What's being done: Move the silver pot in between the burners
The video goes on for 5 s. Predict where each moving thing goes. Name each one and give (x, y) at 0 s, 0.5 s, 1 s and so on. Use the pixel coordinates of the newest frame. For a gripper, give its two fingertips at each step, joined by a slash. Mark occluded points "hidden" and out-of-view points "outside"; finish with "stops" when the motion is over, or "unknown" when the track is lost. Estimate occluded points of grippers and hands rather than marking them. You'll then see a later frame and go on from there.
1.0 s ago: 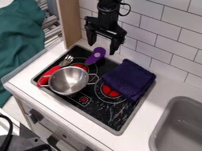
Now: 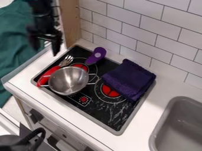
silver pot: (68, 81) (68, 81) (68, 81) (71, 82) (74, 83) (78, 84) (79, 84) (82, 85) stops
red-handled fork: (54, 71) (54, 71) (54, 71) (55, 73) (57, 76) (58, 78) (58, 78) (58, 78) (57, 75) (57, 72) (53, 61)
black robot gripper: (36, 51)/(55, 56) (35, 57)/(53, 62) (33, 64)/(52, 68) (34, 67)/(53, 73) (37, 69)/(56, 75) (39, 71)/(59, 78) (39, 75)/(58, 81) (38, 80)/(57, 86) (40, 79)/(55, 83) (42, 78)/(53, 79) (40, 69)/(50, 71)

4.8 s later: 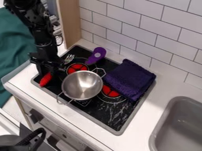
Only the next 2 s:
red-handled fork: (56, 70) (49, 48) (79, 51) (109, 61) (128, 69)
black robot gripper: (42, 77)/(53, 78) (37, 57)/(47, 59) (64, 59)/(76, 63) (94, 68)/(107, 73) (113, 74)/(127, 80)

